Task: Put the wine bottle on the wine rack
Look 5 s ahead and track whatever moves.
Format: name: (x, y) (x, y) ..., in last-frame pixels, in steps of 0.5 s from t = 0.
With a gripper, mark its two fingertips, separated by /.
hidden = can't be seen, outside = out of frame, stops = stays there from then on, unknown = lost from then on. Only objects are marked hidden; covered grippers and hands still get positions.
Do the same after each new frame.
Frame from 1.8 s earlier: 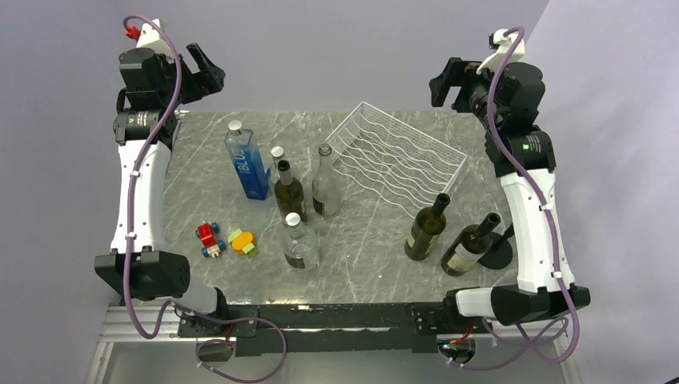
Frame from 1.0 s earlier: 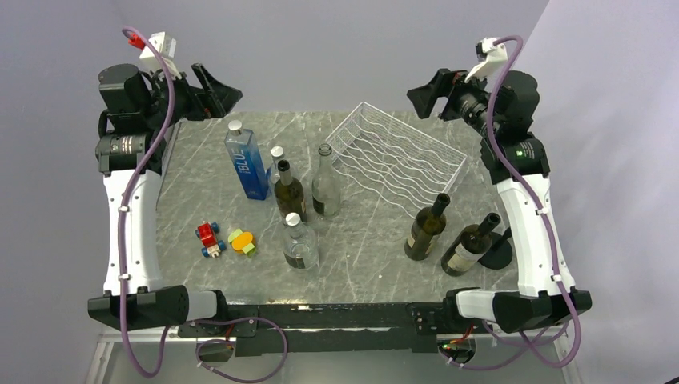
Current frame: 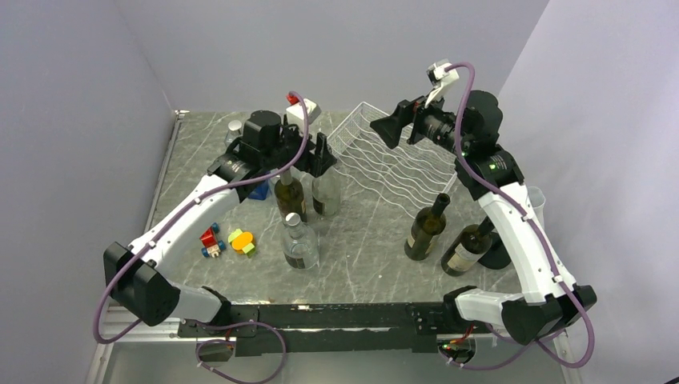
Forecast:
clear glass wine bottle: (326, 186) (326, 186) (326, 186) (326, 185) (330, 185) (343, 163) (359, 169) (368, 173) (373, 173) (373, 163) (372, 154)
robot's left gripper: (315, 147)/(335, 160) (312, 142)/(337, 157) (253, 110)/(290, 114) (247, 114)/(283, 115) (263, 118)/(297, 125) (287, 122)/(314, 143) (350, 160)/(358, 184) (369, 164)/(373, 193) (384, 172)/(380, 201) (385, 172)/(376, 206) (386, 164)/(380, 195)
robot's right gripper: (372, 122)/(398, 109) (366, 130)/(391, 114) (324, 167)/(343, 150) (315, 162)/(323, 156) (317, 164)/(325, 157) (332, 130)/(341, 122) (345, 132)/(354, 123) (359, 135)/(367, 126) (355, 140)/(362, 129) (361, 137)/(368, 124) (365, 112)/(373, 100)

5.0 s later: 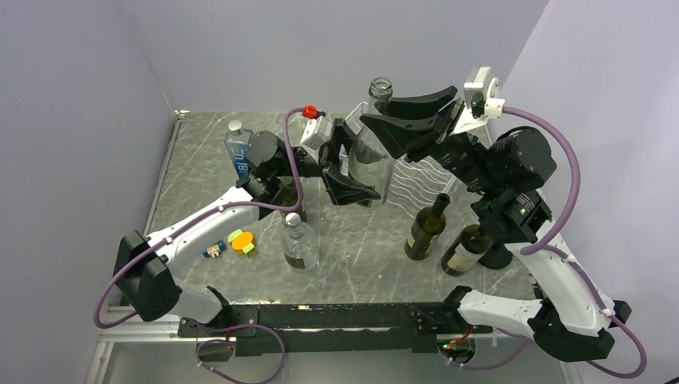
clear glass wine bottle: (372, 153) (376, 139) (372, 130) (364, 129) (356, 135) (352, 141) (351, 142) (369, 125) (374, 130) (350, 156) (337, 180)
robot's left gripper: (386, 163)/(381, 193) (379, 139)/(386, 173) (356, 106)/(369, 138) (356, 108)/(356, 136) (351, 115)/(349, 141) (349, 117)/(347, 144) (346, 117)/(345, 144) (342, 107)/(343, 133) (323, 87)/(340, 117) (268, 42)/(313, 67) (260, 70)/(303, 90)
robot's right gripper: (366, 111)/(374, 98) (380, 118)/(411, 80) (394, 93)/(433, 64) (368, 118)/(400, 100) (376, 175)/(399, 161) (369, 183)/(385, 173) (370, 182)/(382, 175) (378, 169)/(392, 164) (383, 165)/(398, 162) (352, 190)/(365, 186) (341, 202)/(355, 199)

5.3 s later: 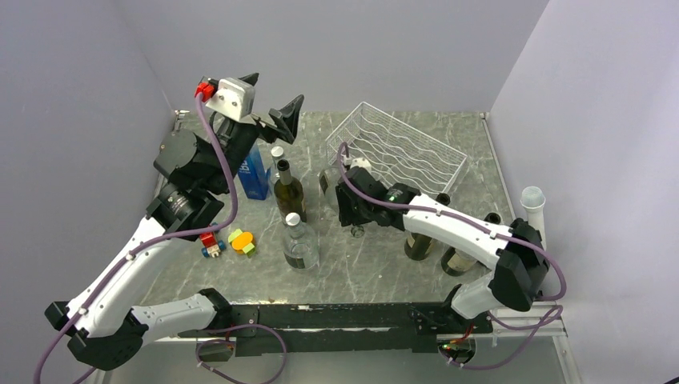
clear glass wine bottle: (339, 193) (342, 194) (345, 191) (345, 179) (344, 168) (345, 158) (345, 152) stops
robot's left gripper: (259, 75)/(302, 95) (262, 81)/(303, 101) (265, 84)/(305, 103) (277, 86)/(315, 103) (281, 85)/(319, 102) (281, 87)/(319, 104) (281, 87)/(319, 104) (280, 87)/(318, 104) (270, 86)/(309, 103) (268, 95)/(306, 116) (247, 101)/(285, 125)
robot's right gripper: (342, 217)/(355, 214) (343, 215)/(356, 213) (342, 208)/(356, 207) (342, 198)/(355, 199) (333, 186)/(345, 190) (331, 180)/(343, 184) (334, 172)/(344, 177) (318, 176)/(341, 181) (317, 166)/(345, 172) (315, 166)/(343, 163) (289, 184)/(310, 165)

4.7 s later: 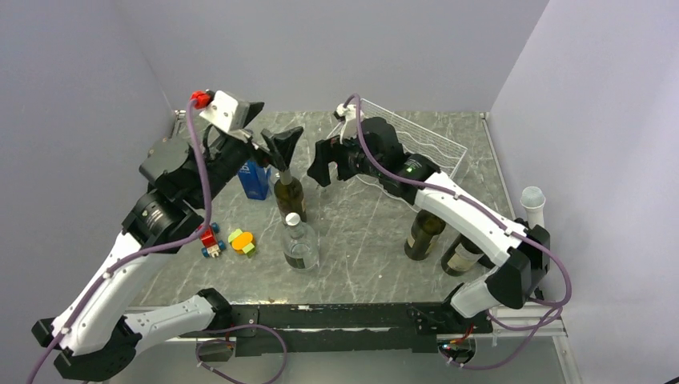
dark wine bottle with brown label: (289, 195) (289, 195) (290, 194) (305, 180) (345, 145) (369, 151) (372, 155) (370, 152) (369, 152) (365, 149) (361, 144)
robot's left gripper: (264, 104)/(301, 127) (237, 98)/(276, 125) (239, 99)/(277, 125) (246, 101)/(285, 128) (284, 109)/(317, 134) (349, 156)/(363, 184) (355, 155)/(367, 185) (358, 161)/(368, 192) (360, 166)/(366, 193) (348, 152)/(359, 180) (336, 127)/(347, 156)
robot's right gripper: (308, 173)/(333, 161) (272, 184)/(290, 166) (279, 175)/(285, 171) (291, 157)/(298, 152) (354, 116)/(363, 112) (382, 121)/(391, 118) (383, 131)/(390, 127) (387, 129)/(394, 123) (384, 128)/(391, 123) (378, 129)/(405, 111) (392, 121)/(425, 111)

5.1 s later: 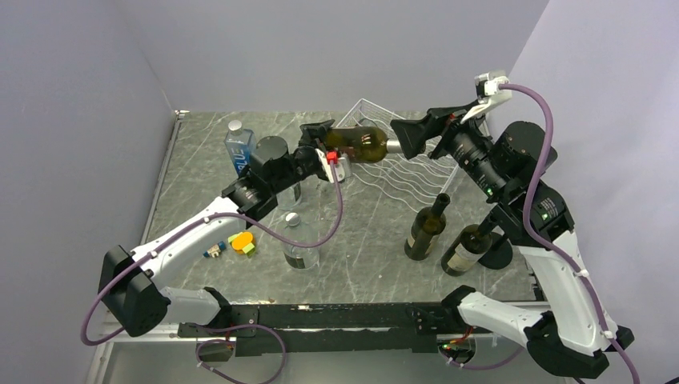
dark wine bottle with brown label: (361, 143) (355, 142) (354, 147) (352, 152) (350, 154) (347, 155) (365, 136) (379, 126) (348, 163) (347, 199) (352, 206)
robot's left gripper: (335, 123)/(345, 152) (331, 112)/(337, 135) (337, 118)/(341, 139) (336, 119)/(339, 140) (334, 120)/(336, 142) (333, 121)/(334, 145) (331, 110)/(336, 137) (310, 80)/(336, 111) (275, 70)/(316, 97) (275, 77)/(315, 105) (276, 79)/(315, 112)
robot's right gripper: (393, 120)/(427, 110) (377, 146)/(408, 132) (367, 170)/(393, 155) (366, 188)/(386, 177) (366, 194)/(379, 186) (367, 194)/(375, 189) (378, 176)/(388, 173) (377, 175)/(387, 174) (352, 205)/(362, 204) (354, 237)/(363, 235) (352, 240)/(362, 239)

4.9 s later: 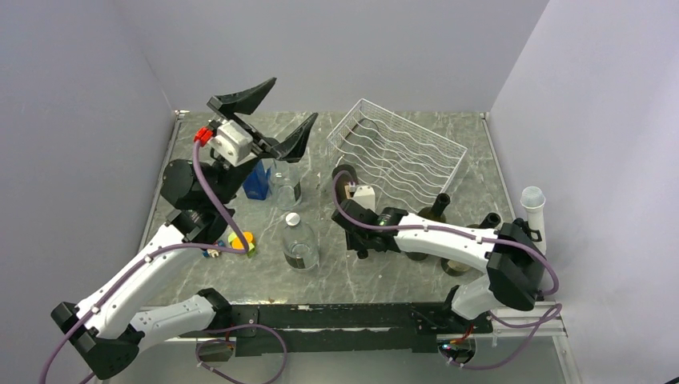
dark wine bottle with brown label: (350, 206) (361, 205) (367, 196) (366, 180) (371, 168) (374, 164) stops
robot's left gripper: (277, 80)/(316, 112) (283, 81)/(320, 115) (291, 84)/(326, 118) (282, 87)/(318, 122) (281, 91)/(317, 126) (281, 91)/(316, 127) (280, 90)/(315, 126) (272, 91)/(309, 126) (262, 96)/(300, 131) (288, 105)/(320, 133) (317, 121)/(343, 145)
robot's right gripper: (352, 240)/(361, 239) (361, 240)/(370, 240) (360, 228)/(369, 230) (349, 208)/(357, 211) (351, 193)/(359, 197) (353, 188)/(360, 193) (340, 180)/(363, 193) (336, 181)/(362, 192) (350, 159)/(381, 166) (396, 153)/(434, 155) (421, 189)/(460, 191)

